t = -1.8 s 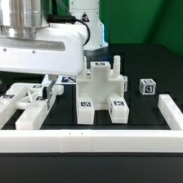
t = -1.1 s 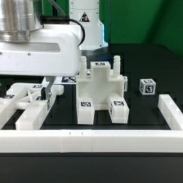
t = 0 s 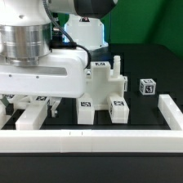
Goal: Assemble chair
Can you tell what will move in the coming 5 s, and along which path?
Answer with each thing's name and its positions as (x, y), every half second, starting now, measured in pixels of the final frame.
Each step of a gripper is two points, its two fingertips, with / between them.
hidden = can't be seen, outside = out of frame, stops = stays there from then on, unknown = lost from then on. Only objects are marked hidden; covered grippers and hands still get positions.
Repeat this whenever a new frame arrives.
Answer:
white chair backrest: (24, 104) (24, 104) (24, 104) (24, 101) (24, 87) (27, 68) (32, 59) (51, 50) (72, 48) (86, 48) (95, 48)
gripper: (12, 114)/(47, 116) (16, 122)/(50, 124) (22, 122)/(45, 124) (23, 121)/(38, 123) (22, 103)/(38, 104) (25, 73)/(41, 73) (25, 75)/(42, 75) (57, 60)/(74, 59) (77, 59)/(93, 58) (102, 57)/(118, 56) (106, 58)/(122, 58)

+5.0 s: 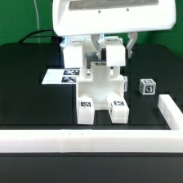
white chair backrest: (95, 48) (97, 48) (97, 48) (99, 48) (99, 48) (101, 44) (103, 45) (102, 46) (101, 47) (100, 47) (99, 48)
gripper: (106, 58)/(122, 58) (109, 57)/(124, 56) (109, 58)/(125, 57) (110, 60)/(126, 59) (110, 60)/(126, 59) (113, 56)/(128, 55) (114, 56)/(129, 55) (114, 57)/(129, 57) (113, 58)/(128, 57) (113, 58)/(128, 58) (111, 59)/(126, 58)

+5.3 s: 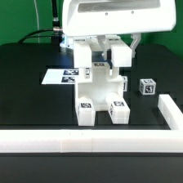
white chair backrest: (99, 48) (99, 49) (98, 49) (98, 49) (99, 49) (99, 49) (98, 49) (97, 49) (97, 48) (97, 48) (96, 51)
gripper: (111, 59)/(126, 58) (113, 60)/(128, 59) (112, 61)/(128, 60) (113, 61)/(128, 60) (117, 61)/(132, 60) (117, 61)/(132, 60) (114, 60)/(128, 59) (114, 60)/(129, 59) (114, 60)/(129, 59) (114, 59)/(128, 58) (112, 63)/(126, 62)

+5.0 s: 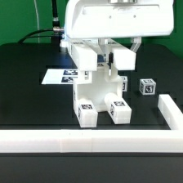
white chair backrest: (96, 51) (93, 60) (92, 64) (90, 67) (91, 67) (91, 67) (91, 67) (90, 70) stops
white chair seat with legs: (100, 94) (97, 93) (95, 92) (94, 92) (93, 88) (92, 87) (91, 89) (89, 93) stops
gripper: (112, 63)/(126, 62) (109, 72)/(123, 71) (106, 79)/(120, 78) (105, 79)/(119, 79) (98, 81)/(125, 80) (96, 81)/(127, 80) (94, 85)/(125, 84) (93, 93)/(124, 92) (98, 84)/(131, 83) (98, 62)/(132, 60) (106, 48)/(139, 47)

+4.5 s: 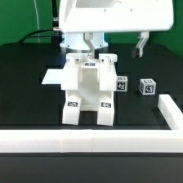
gripper: (98, 62)/(132, 60) (106, 48)/(139, 47) (113, 46)/(145, 44) (134, 46)/(165, 44) (142, 52)/(171, 50) (142, 54)/(171, 53) (140, 57)/(169, 55) (137, 67)/(164, 65) (141, 74)/(168, 73) (140, 77)/(165, 75) (140, 81)/(165, 80)

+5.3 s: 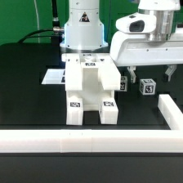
white chair backrest: (90, 70) (90, 70) (90, 70) (89, 70) (87, 69) stops
white tagged cube nut: (148, 87) (148, 87) (148, 87) (144, 84) (144, 58) (135, 41) (121, 38) (116, 37) (107, 41) (104, 44) (103, 48)
gripper: (138, 83)/(163, 81) (136, 87)/(160, 86) (139, 89)/(154, 88) (138, 85)/(148, 85) (139, 60)/(151, 60) (126, 41)/(139, 40) (114, 42)/(127, 40) (110, 40)/(122, 39) (98, 46)/(110, 44) (98, 48)/(110, 46) (96, 53)/(108, 51)

